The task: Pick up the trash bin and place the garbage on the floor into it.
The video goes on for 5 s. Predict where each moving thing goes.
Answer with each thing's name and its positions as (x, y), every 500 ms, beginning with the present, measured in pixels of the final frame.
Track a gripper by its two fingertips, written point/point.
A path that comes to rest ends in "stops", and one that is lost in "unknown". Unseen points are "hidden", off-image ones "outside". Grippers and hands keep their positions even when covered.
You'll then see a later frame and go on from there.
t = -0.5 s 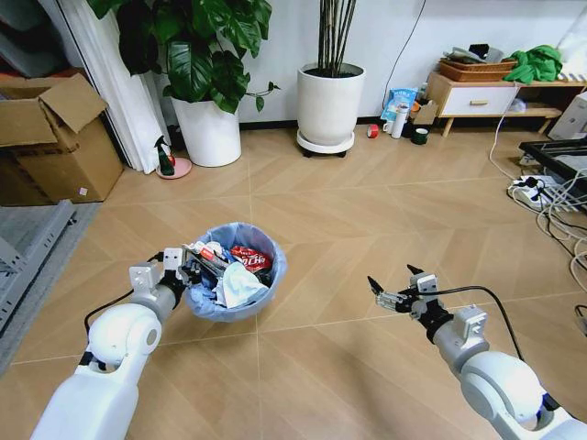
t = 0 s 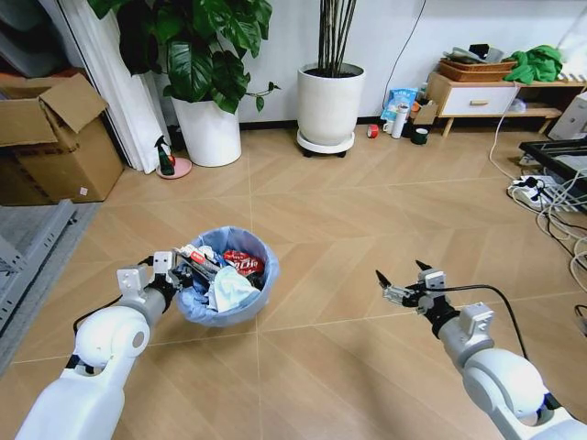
trash bin with blue liner: (227, 277) (228, 280) (230, 283) (231, 288) (229, 294) stops
robot's left gripper: (194, 263)/(194, 263) (197, 269)/(197, 269) (197, 272)/(197, 272) (197, 276)/(197, 276) (195, 281)/(195, 281) stops
robot's right gripper: (415, 262)/(380, 271) (424, 253)/(388, 262) (416, 261)/(381, 271) (411, 266)/(376, 277) (409, 271)/(373, 282) (407, 273)/(372, 285) (407, 273)/(371, 285) (406, 275)/(371, 286) stops

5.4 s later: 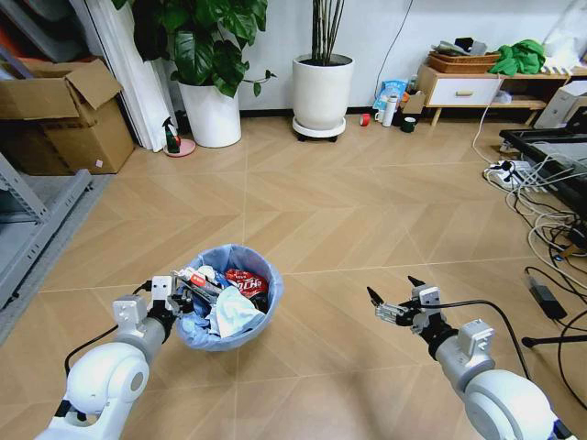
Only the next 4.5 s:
trash bin with blue liner: (228, 298) (211, 305) (186, 331) (182, 331) (179, 331) stops
robot's left gripper: (194, 284)/(194, 284) (176, 294)/(176, 294) (151, 322)/(151, 322) (144, 326)/(152, 323) (115, 323)/(145, 314) (90, 314)/(130, 299) (110, 304)/(153, 295) (117, 309)/(164, 298) (126, 307)/(172, 298) (126, 307)/(172, 298)
robot's right gripper: (406, 278)/(371, 288) (407, 279)/(372, 288) (409, 279)/(374, 287) (412, 278)/(376, 286) (412, 276)/(376, 284) (414, 272)/(378, 280) (428, 266)/(389, 270) (445, 259)/(401, 262) (463, 259)/(415, 260) (462, 259)/(415, 260)

